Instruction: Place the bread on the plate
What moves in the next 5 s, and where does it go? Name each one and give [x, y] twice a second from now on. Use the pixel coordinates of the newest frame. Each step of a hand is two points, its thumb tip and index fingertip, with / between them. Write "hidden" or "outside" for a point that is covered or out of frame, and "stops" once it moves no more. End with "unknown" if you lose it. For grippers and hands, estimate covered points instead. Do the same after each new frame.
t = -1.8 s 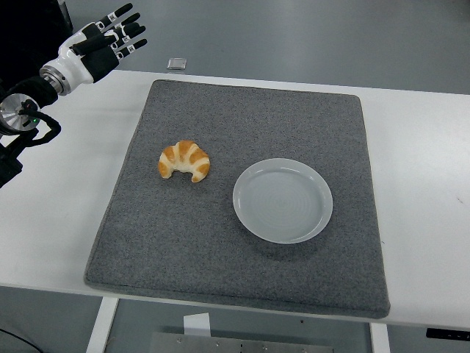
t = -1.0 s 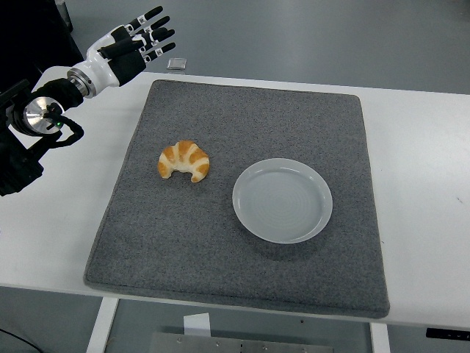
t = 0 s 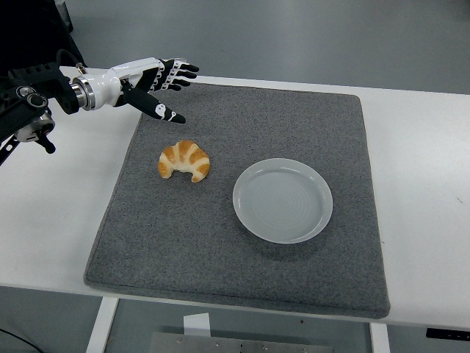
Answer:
golden croissant: [184, 160] [184, 160] [184, 160] [186, 158] [185, 159] [187, 155] [188, 146] [188, 121] [202, 66] [239, 53] [279, 86]
black and white robot hand: [184, 121]/[198, 69] [184, 148]/[204, 96] [184, 166]/[208, 115] [191, 176]/[214, 127] [193, 176]/[215, 127] [195, 171]/[215, 135] [197, 160]/[213, 136] [198, 132]/[212, 114] [211, 79]/[229, 59] [246, 68]/[270, 47] [284, 104]/[310, 87]

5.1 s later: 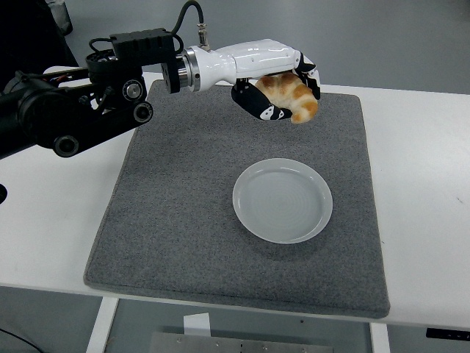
golden croissant: [287, 96] [284, 143] [283, 173] [283, 190] stops
black and white robot hand: [292, 113]/[319, 98] [289, 157]/[314, 144] [286, 185]/[309, 175] [286, 201]/[309, 191] [287, 202]/[316, 184] [285, 189]/[321, 149] [278, 158]/[311, 98] [242, 97]/[250, 38] [190, 54]/[183, 13] [157, 32]/[148, 9] [153, 24]/[145, 6]

